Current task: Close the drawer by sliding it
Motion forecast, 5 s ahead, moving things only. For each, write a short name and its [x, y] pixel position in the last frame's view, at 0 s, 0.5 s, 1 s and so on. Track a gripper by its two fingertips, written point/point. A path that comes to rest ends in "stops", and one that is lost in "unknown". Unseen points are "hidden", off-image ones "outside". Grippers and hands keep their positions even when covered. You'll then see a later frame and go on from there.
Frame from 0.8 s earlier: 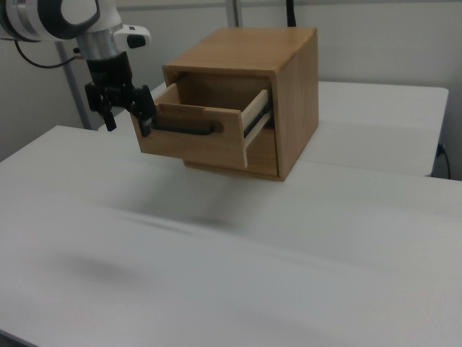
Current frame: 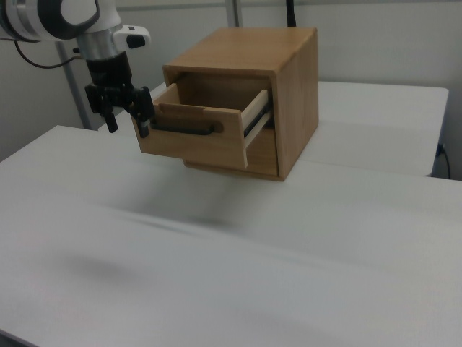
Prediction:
wooden drawer with black handle: [208, 119] [208, 119] [208, 119] [208, 119] [210, 118] [216, 110] [227, 98] [231, 94] [233, 91] [236, 88] [236, 87]
gripper: [145, 135]/[116, 131] [137, 138]/[125, 137] [134, 142]/[133, 142] [149, 149]/[148, 149] [170, 152]/[170, 151] [183, 139]/[183, 139] [197, 123]/[197, 123] [213, 107]/[213, 107] [213, 107]/[213, 107] [215, 104]/[215, 104] [212, 130]/[211, 130]

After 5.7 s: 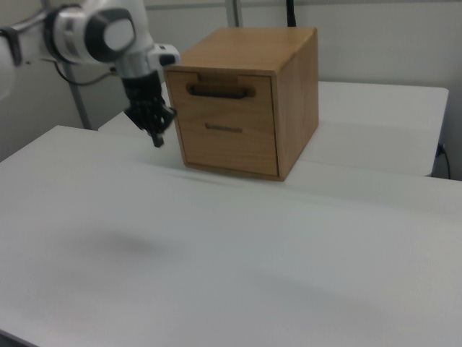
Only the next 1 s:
gripper: [161, 146]/[161, 146] [133, 136]/[133, 136] [141, 135]/[119, 132]

